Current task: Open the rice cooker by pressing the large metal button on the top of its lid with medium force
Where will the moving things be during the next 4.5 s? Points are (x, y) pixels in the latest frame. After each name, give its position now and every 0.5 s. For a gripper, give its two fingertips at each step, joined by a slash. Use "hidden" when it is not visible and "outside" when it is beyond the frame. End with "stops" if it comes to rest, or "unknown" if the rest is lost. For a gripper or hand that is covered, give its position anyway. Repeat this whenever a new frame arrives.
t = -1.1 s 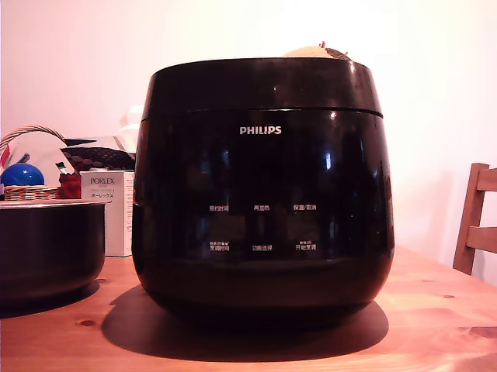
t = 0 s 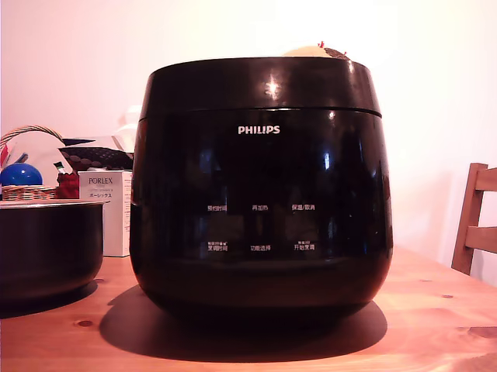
black rice cooker lid: (260, 84) (260, 84) (260, 84) (260, 84) (260, 84) (260, 84) (260, 84) (260, 84) (260, 66) (259, 48)
black robot gripper: outside outside outside outside (265, 54)/(259, 59) (267, 57)/(261, 61) (270, 59)/(263, 63) (273, 62)/(266, 65) outside outside

